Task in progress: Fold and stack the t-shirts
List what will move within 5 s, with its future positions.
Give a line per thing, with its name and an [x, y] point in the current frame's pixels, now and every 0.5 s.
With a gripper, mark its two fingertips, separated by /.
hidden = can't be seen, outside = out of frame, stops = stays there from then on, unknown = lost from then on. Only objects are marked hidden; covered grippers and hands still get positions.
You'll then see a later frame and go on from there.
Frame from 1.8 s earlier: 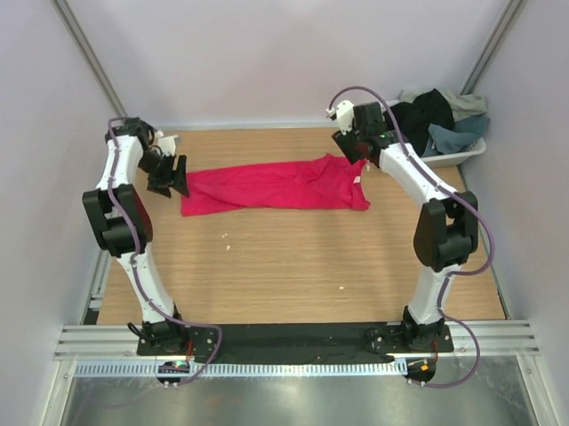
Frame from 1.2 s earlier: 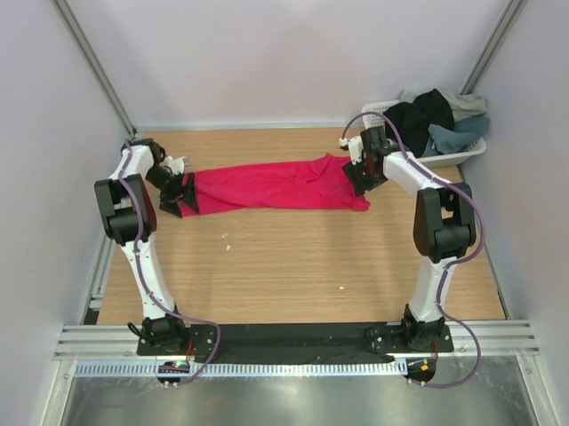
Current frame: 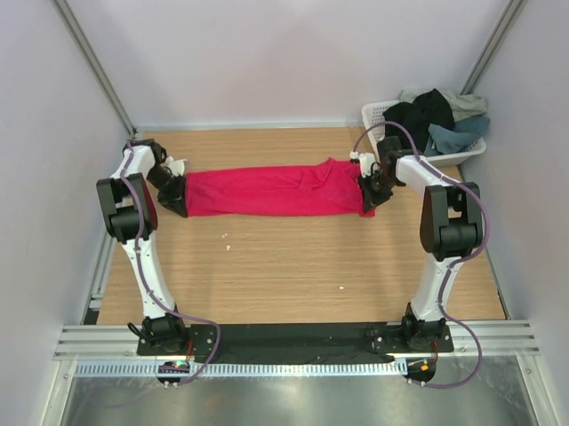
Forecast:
red t-shirt: [283, 190] [284, 194] [284, 199] [284, 199] [284, 199] [282, 198] [266, 193] [266, 193] [267, 193] [266, 196] [263, 200]
robot's left gripper: [185, 216]/[187, 216] [181, 216]/[182, 216] [173, 216]/[182, 216] [175, 199]/[186, 200] [207, 194]/[216, 196] [206, 205]/[216, 207] [206, 230]/[216, 232] [201, 203]/[212, 208] [199, 217]/[208, 223] [200, 234]/[208, 241] [220, 249]/[227, 258]
robot's right gripper: [366, 210]/[366, 210] [368, 214]/[368, 214] [374, 217]/[377, 215] [368, 198]/[372, 196] [337, 187]/[341, 185] [330, 186]/[335, 184] [307, 160]/[316, 156] [321, 156]/[332, 152] [324, 193]/[334, 190] [317, 182]/[328, 179] [305, 163]/[317, 160]

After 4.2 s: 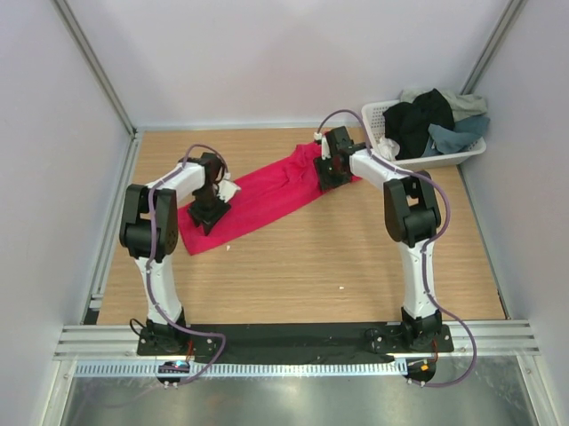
red t-shirt: [268, 193] [264, 198] [261, 202] [258, 206] [258, 207] [258, 208] [257, 208] [256, 208] [255, 208] [254, 210] [256, 217]
robot's left gripper: [199, 227]/[208, 234] [208, 244]/[216, 252] [231, 254]/[238, 263] [244, 261]/[250, 272] [219, 249]/[227, 262] [240, 234]/[249, 246] [257, 261]/[262, 271] [256, 265]/[262, 274] [250, 275]/[256, 283] [248, 278]/[255, 286] [252, 294]/[256, 296]
robot's right gripper: [321, 190]/[332, 187] [311, 171]/[322, 168] [297, 161]/[309, 157] [286, 162]/[297, 157] [308, 154]/[320, 150] [275, 158]/[285, 156] [274, 174]/[284, 173] [282, 159]/[292, 158] [287, 155]/[297, 154] [309, 140]/[323, 138] [377, 89]/[398, 85]

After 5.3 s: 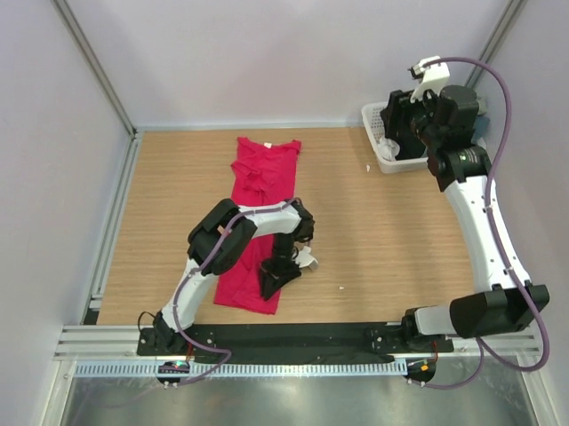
red t-shirt: [259, 224] [265, 228] [269, 227] [269, 227] [269, 227] [269, 227] [269, 227] [271, 220] [274, 215] stops
robot's left gripper: [264, 296]/[267, 300] [282, 301]/[288, 308] [303, 204]/[315, 224] [249, 174]/[267, 177] [240, 167]/[257, 165] [238, 173]/[255, 171] [239, 172]/[256, 170] [246, 164]/[264, 162] [247, 158]/[268, 158] [223, 144]/[244, 140] [227, 250]/[244, 237]
robot's right gripper: [383, 112]/[405, 106] [390, 121]/[413, 115] [368, 147]/[387, 144] [331, 159]/[345, 161] [298, 158]/[310, 159] [295, 160]/[306, 163] [290, 165]/[295, 166] [297, 161]/[297, 161] [302, 147]/[312, 148] [317, 161]/[328, 165] [319, 243]/[331, 248]

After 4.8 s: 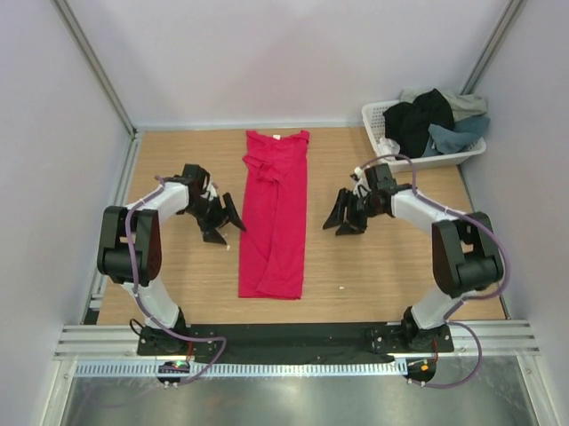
red t-shirt: [275, 214] [275, 214] [275, 214] [275, 214] [275, 214] [276, 196] [276, 185] [276, 181] stops
robot's left gripper: [227, 242]/[245, 229] [223, 272]/[240, 258] [229, 285]/[245, 273] [237, 287]/[250, 277] [247, 290]/[247, 290] [255, 251]/[255, 251] [256, 206]/[256, 206] [255, 184]/[255, 183] [242, 195]/[259, 187] [243, 236]/[260, 225] [247, 231]/[261, 219]
robot's right gripper: [324, 227]/[335, 233] [318, 271]/[330, 277] [296, 276]/[308, 281] [292, 287]/[300, 290] [298, 291]/[298, 291] [306, 256]/[306, 256] [305, 198]/[305, 198] [303, 190]/[303, 190] [311, 187]/[323, 190] [310, 228]/[321, 233] [301, 221]/[311, 226]

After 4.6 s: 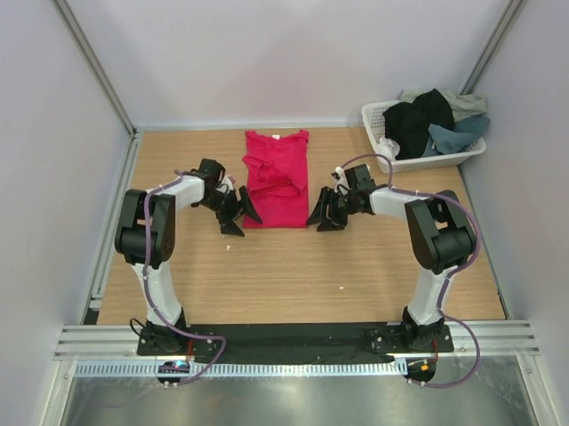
red t-shirt: [276, 180] [279, 181] [281, 181] [283, 183] [288, 188] [290, 200] [289, 191] stops
robot's left gripper: [245, 234]/[261, 222] [247, 231]/[260, 220] [252, 226]/[252, 226] [251, 215]/[251, 215] [253, 209]/[253, 208] [256, 218]/[256, 218] [267, 167]/[267, 167] [263, 163]/[274, 157] [239, 158]/[254, 150] [241, 186]/[254, 176] [254, 188]/[264, 179]
robot's right gripper: [307, 224]/[317, 229] [299, 220]/[309, 225] [304, 226]/[304, 226] [309, 215]/[309, 215] [316, 210]/[316, 210] [323, 229]/[323, 229] [318, 178]/[318, 178] [314, 167]/[325, 170] [313, 159]/[324, 161] [304, 181]/[315, 184] [303, 183]/[314, 186]

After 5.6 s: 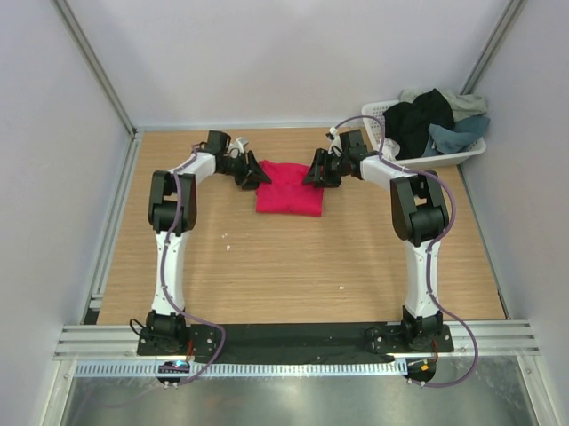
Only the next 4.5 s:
red t-shirt: [290, 188] [290, 189] [250, 188] [206, 186] [168, 185] [155, 189] [144, 201] [135, 204] stops
robot's left gripper: [267, 187]/[272, 182] [272, 188]/[273, 187] [220, 186]/[220, 186] [179, 181]/[180, 181] [145, 187]/[145, 187] [134, 194]/[134, 194] [122, 205]/[122, 205] [110, 201]/[112, 202] [112, 167]/[131, 169] [189, 130]/[210, 133]
robot's right gripper: [303, 183]/[314, 186] [304, 183]/[315, 185] [311, 155]/[323, 153] [315, 166]/[328, 164] [318, 168]/[331, 166] [319, 173]/[332, 170] [319, 176]/[332, 173] [320, 180]/[333, 177] [326, 177]/[340, 174] [353, 166]/[382, 162]

